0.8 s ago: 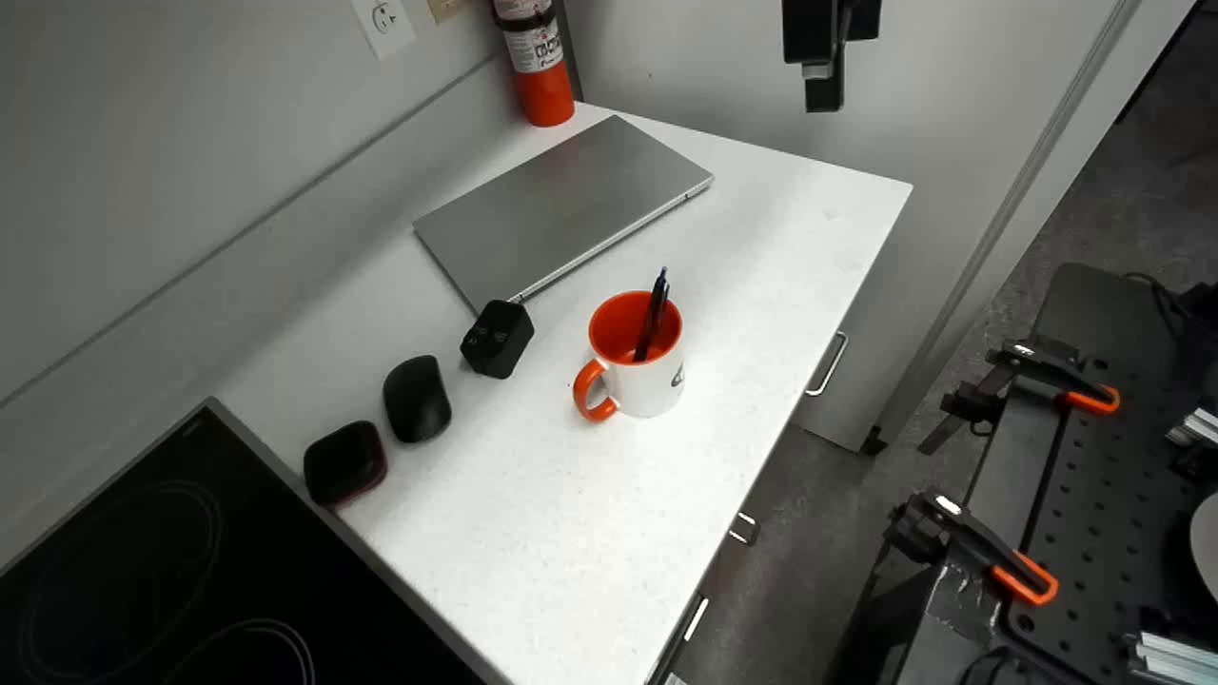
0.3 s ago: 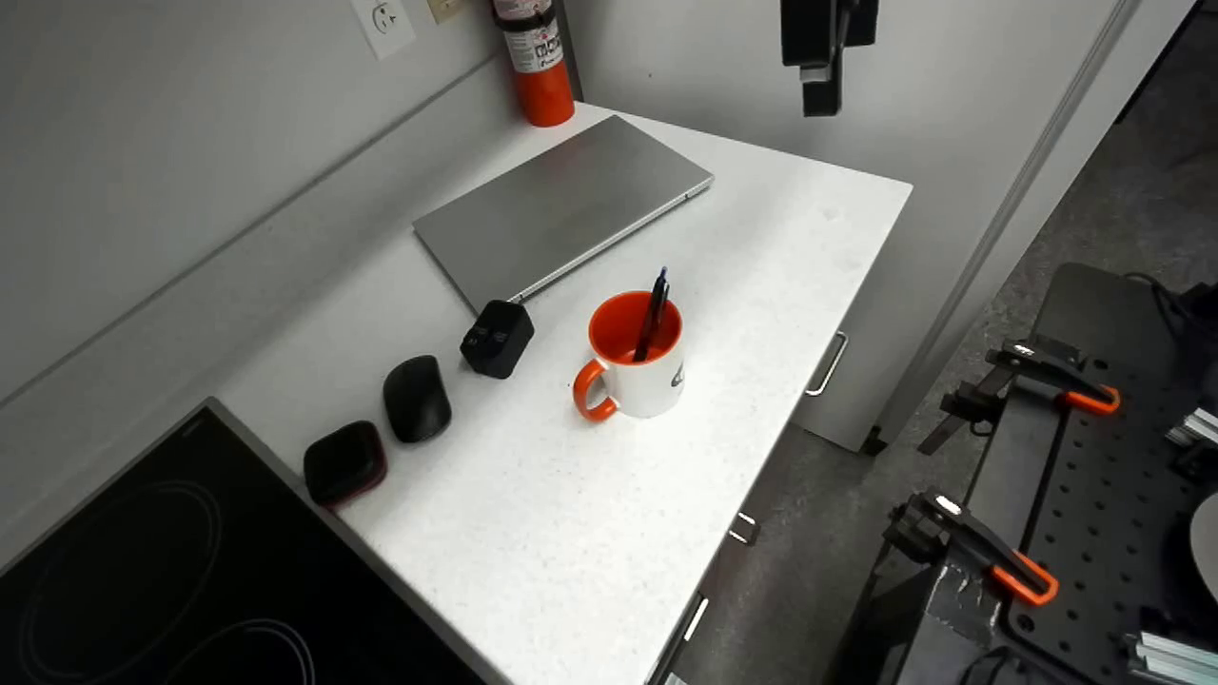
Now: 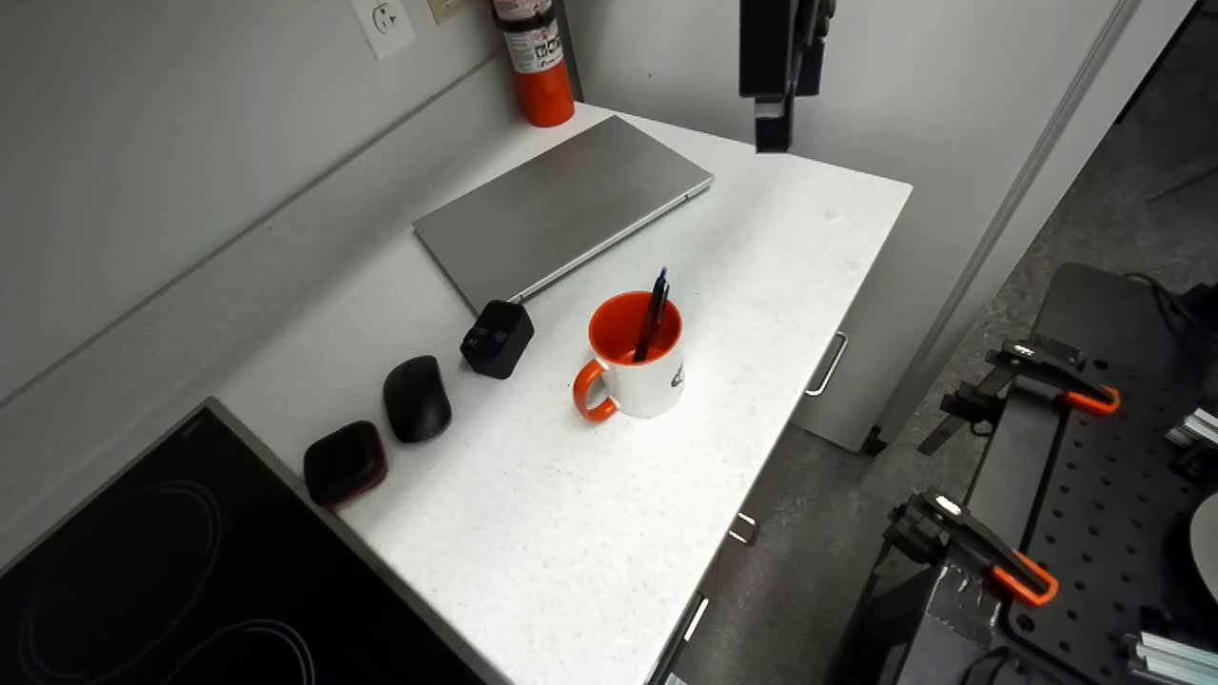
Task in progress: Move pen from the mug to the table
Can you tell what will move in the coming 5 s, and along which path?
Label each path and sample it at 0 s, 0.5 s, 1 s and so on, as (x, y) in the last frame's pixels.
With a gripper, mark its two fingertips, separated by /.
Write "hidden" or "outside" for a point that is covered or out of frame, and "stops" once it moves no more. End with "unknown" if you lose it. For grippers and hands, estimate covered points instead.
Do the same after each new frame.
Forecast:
black pen: (647, 329) (647, 329) (647, 329) (647, 329) (647, 329) (648, 330) (665, 296) (690, 243) (715, 191) (715, 206) (707, 246)
gripper: (804, 92)/(775, 145) (721, 201)/(693, 247) (716, 210)/(687, 255) (703, 235)/(665, 271) (682, 264)/(643, 295) (670, 294)/(656, 307) (671, 281)/(665, 285) (703, 223)/(698, 228) (763, 147)/(757, 151) (733, 214)/(726, 219) (743, 269)/(736, 275)

